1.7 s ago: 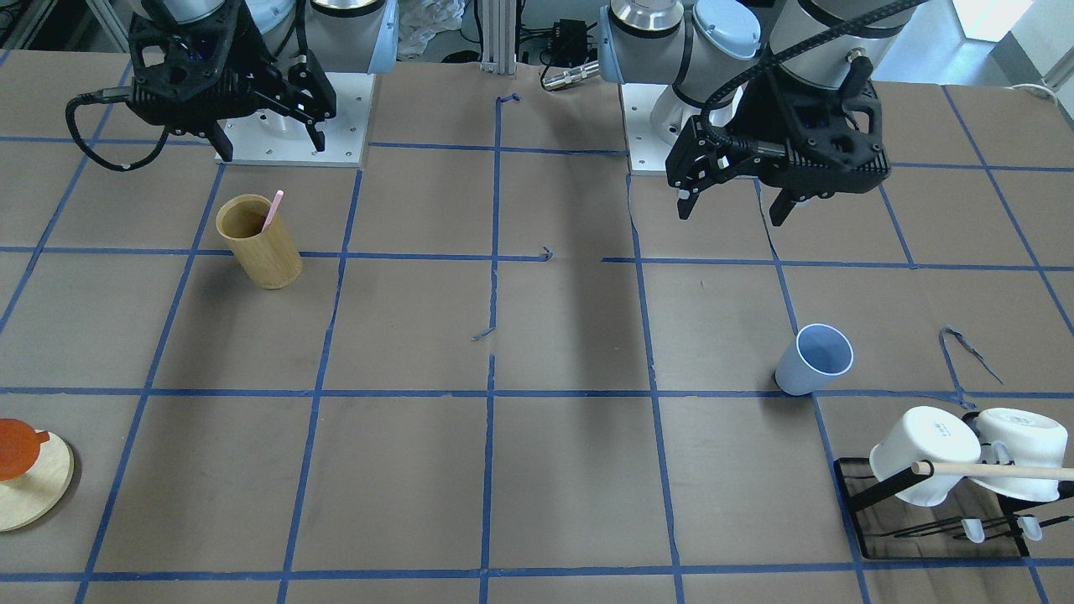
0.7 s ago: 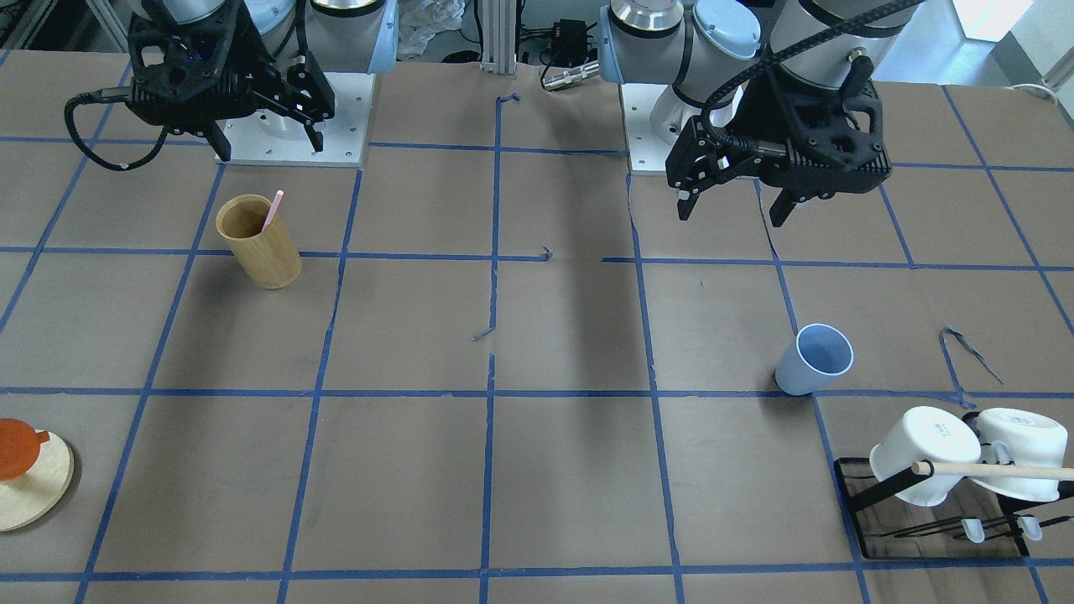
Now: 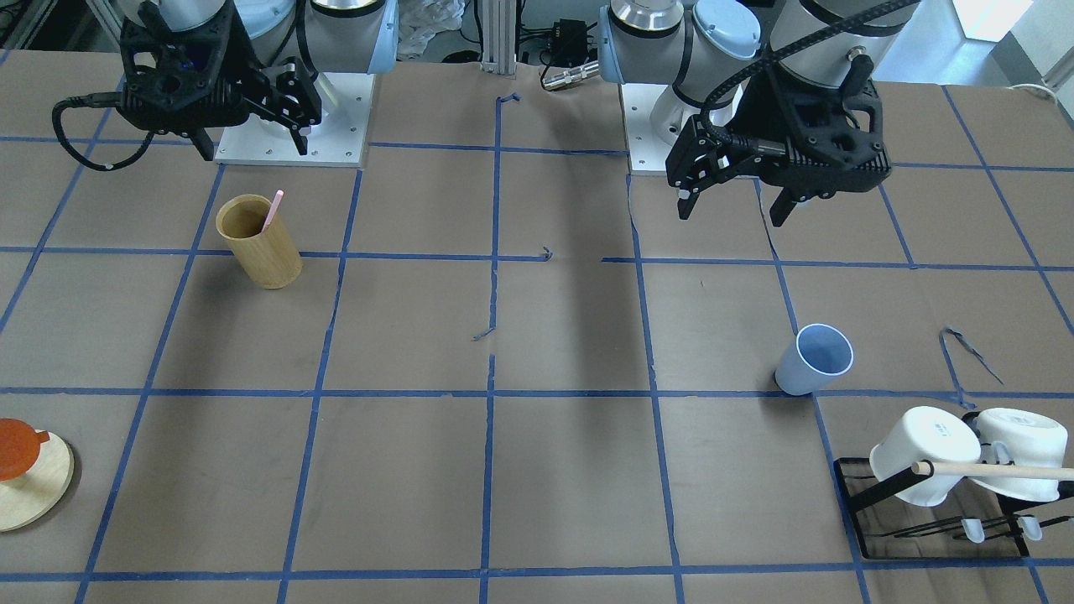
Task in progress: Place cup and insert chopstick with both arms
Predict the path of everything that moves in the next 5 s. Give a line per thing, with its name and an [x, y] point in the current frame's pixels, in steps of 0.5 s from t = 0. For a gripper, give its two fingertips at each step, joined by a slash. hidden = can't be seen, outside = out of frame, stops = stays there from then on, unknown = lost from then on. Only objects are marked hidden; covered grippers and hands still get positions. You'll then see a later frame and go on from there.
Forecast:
light blue cup: [812, 359] [812, 359] [812, 359] [812, 359] [812, 359] [812, 359] [812, 359] [809, 356] [798, 347] [713, 348] [617, 350]
robot's left gripper: [769, 220]/[685, 214] [769, 220]/[685, 214] [801, 230]/[718, 221] [912, 265]/[841, 269] [890, 308]/[830, 314] [882, 325]/[825, 333] [870, 341]/[819, 348] [841, 350]/[826, 351] [828, 344]/[825, 344] [760, 319]/[757, 319] [652, 317]/[649, 317]
robot's right gripper: [301, 150]/[216, 155] [313, 146]/[229, 152] [312, 176]/[241, 158] [262, 201]/[213, 162] [273, 223]/[239, 177] [288, 223]/[261, 185] [287, 219]/[269, 193] [292, 217]/[278, 196] [290, 212]/[284, 202] [289, 213]/[285, 204] [281, 210]/[277, 201]

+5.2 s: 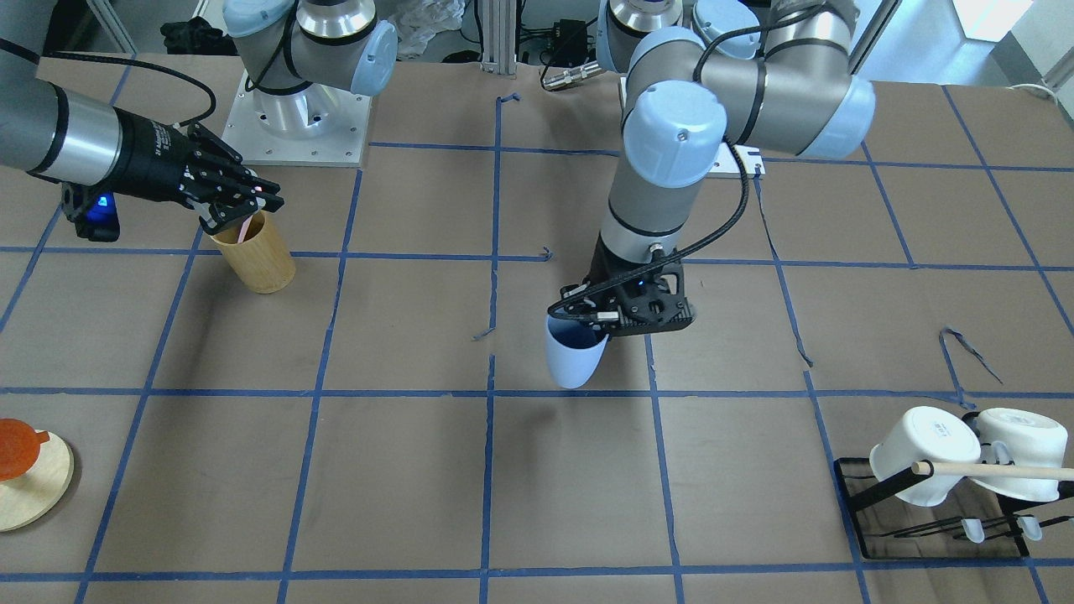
light blue cup: [574, 351] [488, 381] [482, 379] stops
pink chopstick: [245, 232] [253, 225] [234, 216] [223, 210] stops
robot's left gripper: [604, 334]/[601, 334] [515, 368]/[511, 368] [507, 369]/[503, 369] [509, 368]/[505, 369] [509, 371]/[506, 372] [520, 377]/[501, 378] [583, 364]/[513, 369] [633, 302]/[555, 309] [703, 272]/[622, 278] [748, 243]/[667, 246] [760, 234]/[678, 236]
robot's right gripper: [279, 202]/[276, 191] [265, 154]/[262, 143] [267, 146]/[264, 135] [234, 145]/[219, 123] [230, 151]/[199, 113] [219, 155]/[162, 120] [203, 170]/[133, 151] [210, 179]/[141, 178] [218, 168]/[154, 170] [209, 155]/[180, 156] [212, 147]/[183, 149]

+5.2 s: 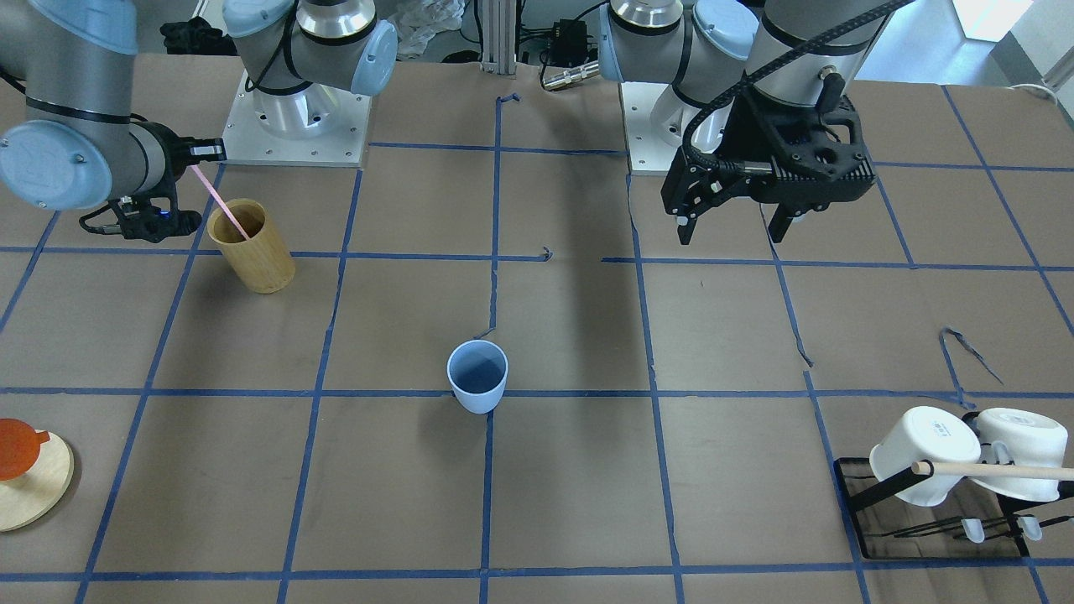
pink chopstick: [223, 210] [219, 211] [215, 213] [209, 212] [206, 197] [279, 221] [352, 245] [409, 270] [434, 296] [459, 321] [471, 337]
bamboo holder cup: [252, 247] [241, 254] [230, 261] [220, 267] stops
robot's left gripper: [769, 237]/[686, 240] [781, 243]/[698, 245] [806, 247]/[723, 251] [814, 247]/[730, 252] [811, 246]/[728, 250] [810, 246]/[727, 250] [807, 244]/[724, 248] [805, 243]/[723, 247] [803, 243]/[721, 247] [790, 243]/[708, 245] [784, 241]/[703, 242]
robot's right gripper: [211, 147]/[184, 149] [202, 148]/[194, 148] [205, 149]/[198, 149] [202, 135]/[195, 135] [176, 101]/[168, 101] [235, 90]/[228, 88] [376, 145]/[372, 141] [436, 212]/[434, 206] [452, 266]/[451, 259] [475, 274]/[473, 267] [483, 279]/[479, 257]

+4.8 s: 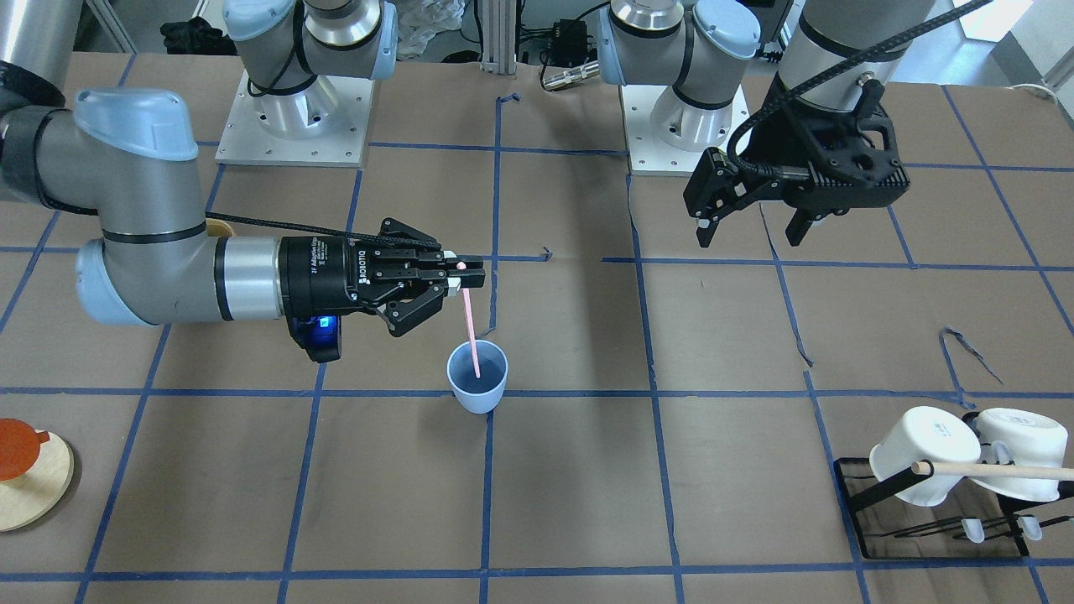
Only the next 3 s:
robot's right gripper: [482, 273]/[480, 265] [478, 290]/[469, 236] [430, 269]/[407, 210] [336, 236]/[288, 194] [254, 212]/[172, 200] [233, 197]/[142, 191] [258, 184]/[170, 178]

